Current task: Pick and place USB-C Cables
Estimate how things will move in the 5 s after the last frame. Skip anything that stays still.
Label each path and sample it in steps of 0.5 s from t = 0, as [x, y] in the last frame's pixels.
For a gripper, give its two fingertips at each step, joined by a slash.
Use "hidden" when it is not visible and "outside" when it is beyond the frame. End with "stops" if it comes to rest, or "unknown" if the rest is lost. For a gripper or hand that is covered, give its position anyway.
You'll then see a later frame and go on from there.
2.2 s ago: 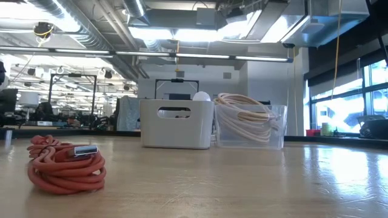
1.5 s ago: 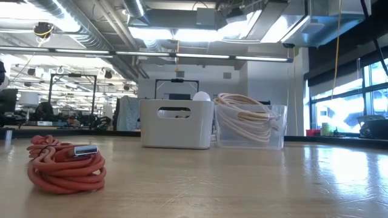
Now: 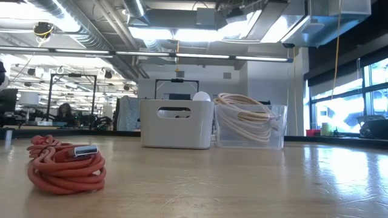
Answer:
coiled black cable: hidden hidden [260, 9] [256, 25] [247, 36] [245, 41] [244, 44] [241, 46] [241, 46] [246, 62] [245, 87]
robot's right gripper: outside outside outside [251, 8]/[251, 9] [239, 25]/[240, 26] [237, 31]/[237, 32] [235, 35]/[236, 36] [233, 37]/[233, 38] [233, 37]/[233, 38] [239, 53]/[240, 54] [232, 90]/[233, 90]

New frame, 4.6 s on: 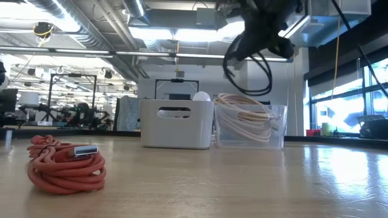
coiled black cable: [247, 65] [245, 93] [243, 98] stops
robot's right gripper: [237, 58]/[237, 59] [233, 97]/[233, 98] [227, 103]/[231, 105] [217, 85]/[226, 89] [251, 60]/[258, 61] [307, 30]/[318, 35] outside outside outside stops

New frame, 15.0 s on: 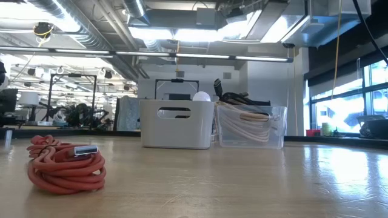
coiled purple cable: hidden hidden hidden hidden [187, 90] [183, 105] [181, 117] hidden hidden hidden hidden
robot's left gripper: outside outside outside [201, 31]/[202, 30] [191, 90]/[192, 89] [181, 111]/[181, 111] [183, 130]/[184, 129] [184, 139]/[192, 136] [186, 116]/[199, 106] [183, 16]/outside [120, 25]/outside

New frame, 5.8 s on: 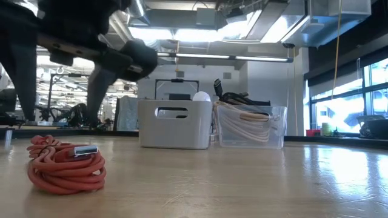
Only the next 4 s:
coiled red USB cable: [66, 166] [66, 166] [93, 153] [159, 24] [213, 29] [187, 82] [184, 90] [179, 110] hidden
robot's left gripper: [88, 117]/[33, 111] [81, 160]/[27, 160] [70, 154]/[66, 154] [129, 45]/[127, 44] [209, 30]/[210, 30] [185, 81]/[186, 80] [181, 90]/[182, 90] [181, 111]/[182, 110] [180, 130]/[182, 129]

